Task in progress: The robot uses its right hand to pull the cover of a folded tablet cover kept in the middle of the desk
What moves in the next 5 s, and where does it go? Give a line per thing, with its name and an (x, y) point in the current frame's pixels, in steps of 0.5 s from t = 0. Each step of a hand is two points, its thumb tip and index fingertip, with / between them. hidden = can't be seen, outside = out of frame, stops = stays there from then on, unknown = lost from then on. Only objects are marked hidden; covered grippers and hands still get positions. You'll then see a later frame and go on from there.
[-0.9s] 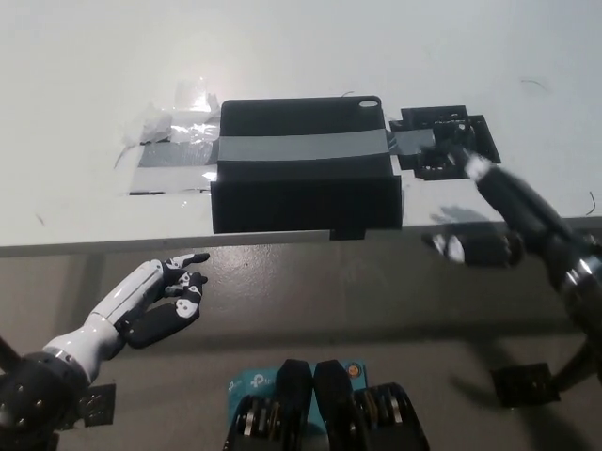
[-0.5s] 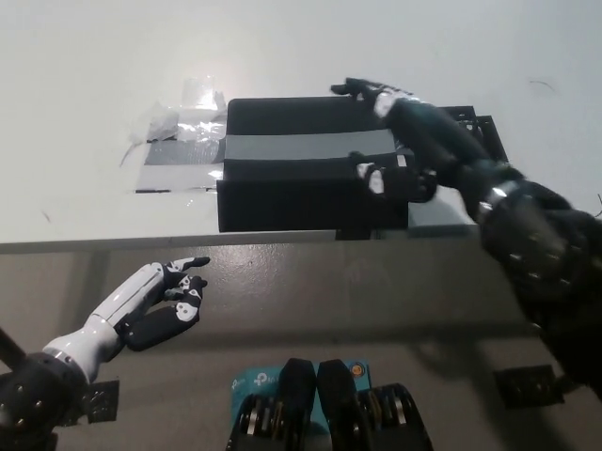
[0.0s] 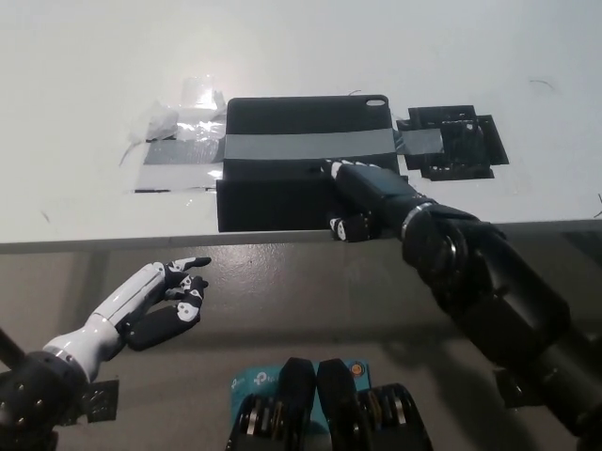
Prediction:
black tablet cover: (309, 164) (309, 164) (309, 164) (309, 164) (309, 164) (309, 164) (309, 164) (309, 164) (309, 164) (311, 164) (311, 190)
left hand: (207, 284)/(211, 260) (208, 283)/(212, 259) (206, 277)/(210, 254) (208, 268)/(213, 246) (208, 271)/(213, 248) (207, 270)/(212, 248) (206, 267)/(211, 244) (205, 265)/(210, 242) (205, 257)/(210, 235) (205, 249)/(211, 225) (204, 248)/(208, 224)
right hand: (329, 215)/(311, 170) (332, 228)/(314, 176) (325, 247)/(313, 194) (334, 274)/(313, 212) (305, 196)/(277, 121) (312, 170)/(280, 96) (337, 202)/(307, 141) (340, 221)/(317, 168) (348, 222)/(333, 175) (353, 237)/(337, 182) (366, 295)/(351, 231)

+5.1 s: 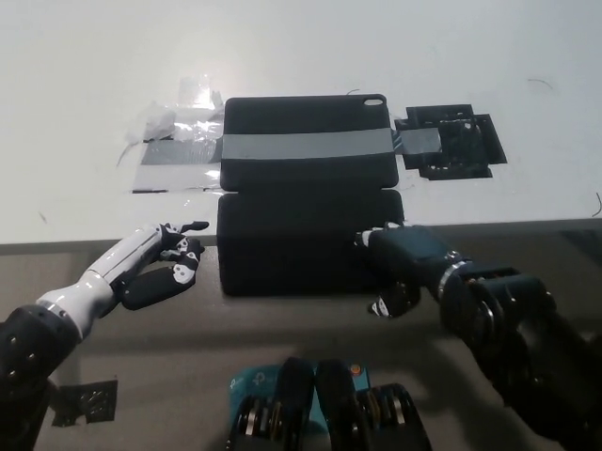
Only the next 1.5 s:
left hand: (203, 248)/(208, 225) (204, 249)/(209, 223) (205, 264)/(209, 238) (204, 273)/(209, 246)
right hand: (369, 308)/(355, 243) (400, 290)/(397, 217) (455, 252)/(468, 179) (490, 241)/(502, 179)

